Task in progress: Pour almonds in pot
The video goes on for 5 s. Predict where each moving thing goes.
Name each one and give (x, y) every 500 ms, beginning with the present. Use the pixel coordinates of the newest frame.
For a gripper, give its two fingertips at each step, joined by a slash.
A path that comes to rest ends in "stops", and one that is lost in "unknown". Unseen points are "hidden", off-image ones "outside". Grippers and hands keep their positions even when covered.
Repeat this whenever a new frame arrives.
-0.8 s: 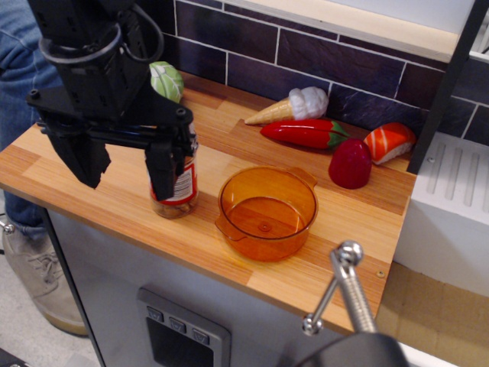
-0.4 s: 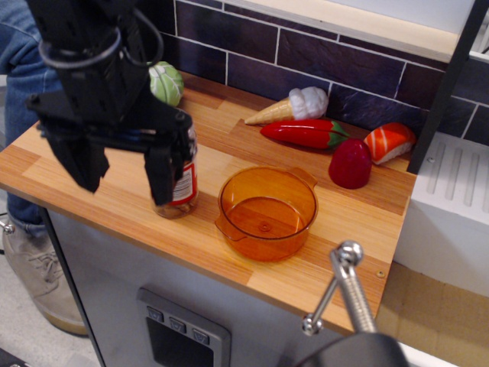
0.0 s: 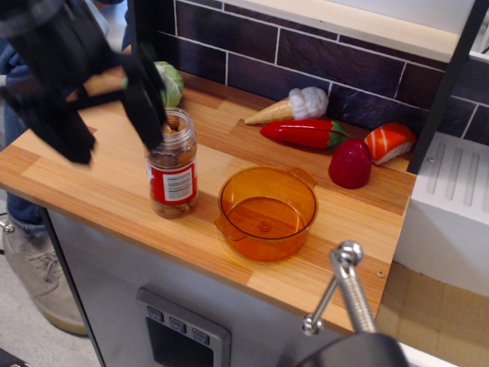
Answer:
clear almond jar with red label: (172, 164) (172, 164) (172, 164) (173, 166) (181, 172) (191, 175) (208, 155) (238, 127) (262, 122) (263, 125) (266, 125)
brown almonds: (172, 167) (172, 167) (172, 167) (173, 168) (181, 174) (191, 178) (208, 157) (240, 129) (266, 127) (267, 138) (267, 149)
black two-finger gripper: (83, 161)/(154, 145) (65, 132)/(128, 102) (69, 132)/(123, 97) (105, 158)/(153, 129) (138, 177)/(190, 145) (160, 185)/(209, 154) (179, 163)/(222, 138) (212, 138)/(258, 116) (237, 134)/(287, 114) (235, 133)/(284, 113) (238, 130)/(288, 115)

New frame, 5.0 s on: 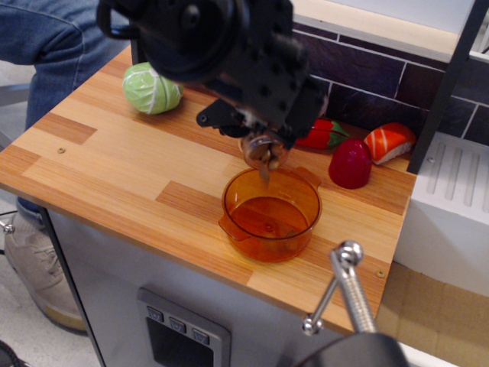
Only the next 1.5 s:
clear almond jar with red label: (266, 125) (271, 122) (275, 119) (277, 118)
brown almonds: (267, 149) (267, 199) (267, 228) (269, 226)
black two-finger gripper: (238, 130)/(288, 115) (243, 128)/(294, 114) (247, 125)/(299, 112) (250, 122)/(302, 111)

